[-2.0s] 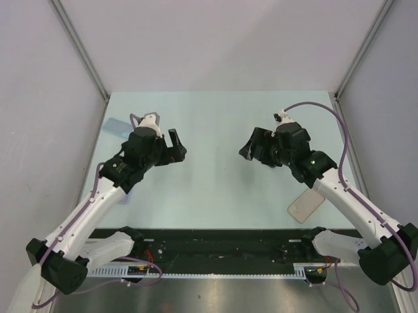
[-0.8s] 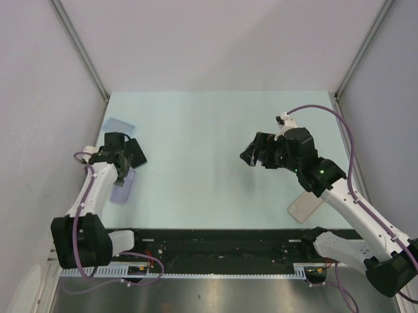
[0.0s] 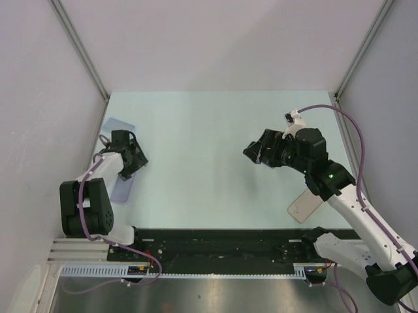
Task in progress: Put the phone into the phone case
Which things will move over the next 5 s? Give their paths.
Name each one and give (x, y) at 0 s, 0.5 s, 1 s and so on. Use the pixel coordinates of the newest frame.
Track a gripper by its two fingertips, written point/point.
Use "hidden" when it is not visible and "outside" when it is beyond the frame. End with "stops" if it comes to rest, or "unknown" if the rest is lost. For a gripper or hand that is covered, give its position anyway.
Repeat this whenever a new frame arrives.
lilac phone case: (123, 186) (123, 186) (128, 185) (157, 180) stops
robot's left gripper: (131, 176)/(143, 165) (132, 178)/(145, 170) (138, 177)/(140, 176) (173, 177)/(173, 177) (184, 171)/(194, 167) (158, 161)/(175, 160) (150, 166)/(169, 164) (150, 165)/(168, 164) (150, 165)/(168, 164) (160, 169)/(176, 171) (170, 177)/(182, 180)
robot's right gripper: (245, 151)/(263, 152) (252, 149)/(271, 153) (256, 148)/(273, 153) (254, 152)/(273, 158) (263, 152)/(284, 155) (260, 156)/(278, 147) (262, 166)/(276, 154) (262, 162)/(275, 150) (263, 162)/(276, 150) stops

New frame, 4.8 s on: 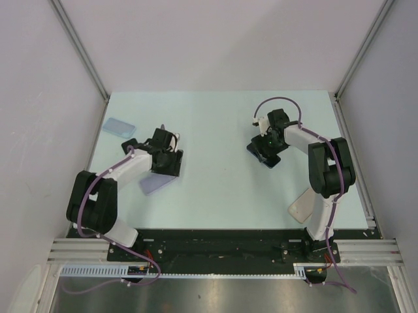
lilac phone case: (158, 180) (158, 180) (179, 190) (194, 193) (201, 192) stops
black phone with blue edge: (264, 155) (266, 153) (264, 155) (263, 159) (254, 167) (239, 176) (242, 181) (243, 182) (243, 182) (243, 183) (254, 175)
robot's left gripper: (165, 173)/(178, 175) (171, 180)/(179, 183) (188, 182)/(188, 182) (211, 179)/(215, 177) (191, 162)/(199, 159) (185, 188)/(186, 188) (190, 192)/(192, 192) (184, 184)/(189, 182) (164, 167)/(173, 165) (160, 169)/(170, 167) (160, 169)/(169, 167)
robot's right gripper: (262, 160)/(275, 153) (264, 158)/(277, 153) (261, 159)/(275, 154) (259, 162)/(274, 159) (251, 171)/(267, 170) (233, 180)/(250, 178) (232, 183)/(248, 181) (243, 181)/(250, 175) (237, 176)/(238, 176) (235, 192)/(236, 193) (252, 189)/(253, 190)

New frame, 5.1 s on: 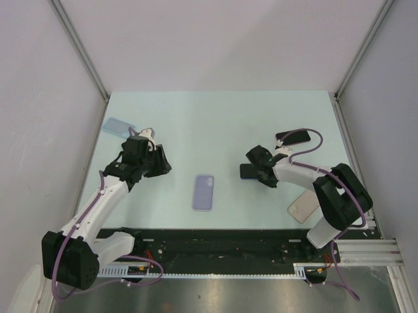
black phone with blue edge: (257, 171) (258, 168) (258, 168) (258, 168) (258, 168) (258, 169) (256, 176) (240, 183) (219, 188) (209, 190) (204, 189)
robot's left gripper: (160, 169)/(169, 167) (161, 171)/(171, 169) (162, 171)/(172, 169) (163, 171)/(173, 169) (163, 171)/(173, 169) (163, 171)/(173, 169) (166, 173)/(176, 171) (179, 190)/(187, 187) (184, 190)/(188, 189) (186, 193)/(186, 193) (187, 194)/(187, 194)
robot's right gripper: (267, 181)/(270, 182) (263, 165)/(278, 179) (260, 159)/(270, 176) (263, 160)/(271, 178) (262, 160)/(269, 177) (262, 161)/(271, 173) (251, 168)/(266, 173) (233, 177)/(248, 178) (213, 181)/(227, 183) (203, 180)/(215, 184) (199, 179)/(210, 184)

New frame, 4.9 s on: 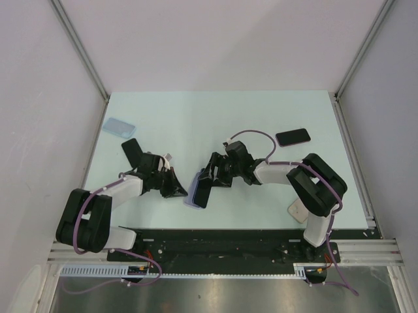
lilac phone case: (198, 190) (196, 190) (195, 189) (198, 189) (202, 190) (203, 189) (206, 188) stops
robot's left gripper: (187, 193)/(187, 193) (187, 196)/(187, 196) (180, 187)/(180, 187) (185, 194)/(185, 194) (189, 197)/(189, 197) (180, 195)/(186, 193) (180, 190)/(188, 187) (183, 175)/(191, 173) (194, 170)/(200, 168) (200, 174)/(204, 173) (204, 176)/(206, 176)
robot's right gripper: (200, 179)/(211, 184) (198, 179)/(210, 185) (198, 180)/(209, 186) (196, 179)/(207, 185) (199, 178)/(211, 184) (201, 178)/(214, 182) (203, 176)/(218, 183) (208, 175)/(223, 182) (216, 176)/(229, 181) (214, 176)/(224, 180) (215, 174)/(223, 177)

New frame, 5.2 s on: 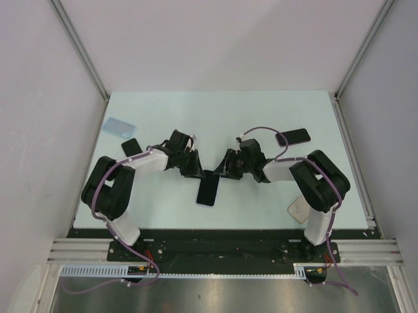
robot's left gripper: (202, 177)/(205, 176) (194, 173)/(201, 171) (195, 171)/(202, 170) (198, 178)/(204, 176) (200, 181)/(204, 179) (197, 184)/(204, 182) (197, 184)/(201, 182) (200, 185)/(202, 184) (202, 186)/(204, 185) (191, 174)/(200, 169) (195, 160)/(199, 159)
robot's right gripper: (214, 172)/(221, 175) (213, 172)/(221, 176) (211, 176)/(220, 180) (213, 173)/(220, 176) (215, 174)/(217, 175) (211, 177)/(219, 180) (209, 185)/(218, 188) (210, 183)/(215, 188) (211, 186)/(214, 189) (213, 180)/(213, 180) (215, 176)/(215, 176)

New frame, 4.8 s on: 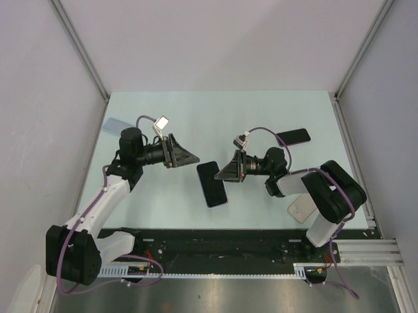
lilac phone case: (212, 185) (213, 184) (212, 185) (213, 178) (214, 175) (214, 179) (215, 182) (215, 186) (215, 188) (217, 183) (221, 170)
black phone with blue edge: (212, 185) (213, 183) (212, 185) (213, 178) (214, 175) (214, 178) (215, 181) (215, 185) (215, 187) (217, 183) (221, 170)
robot's left gripper: (194, 159)/(199, 159) (199, 165)/(201, 164) (202, 166)/(202, 166) (203, 168)/(205, 166) (204, 167)/(205, 167) (206, 168)/(206, 168) (204, 173)/(206, 172) (206, 168)/(206, 167) (205, 169)/(205, 169) (205, 170)/(206, 170) (192, 173)/(202, 172)
robot's right gripper: (214, 176)/(214, 177) (214, 175)/(214, 176) (214, 174)/(213, 176) (213, 170)/(213, 170) (213, 164)/(212, 165) (211, 164)/(210, 165) (211, 164)/(210, 164) (211, 175)/(211, 175) (211, 172)/(211, 173) (212, 173)/(211, 173) (221, 155)/(221, 155)

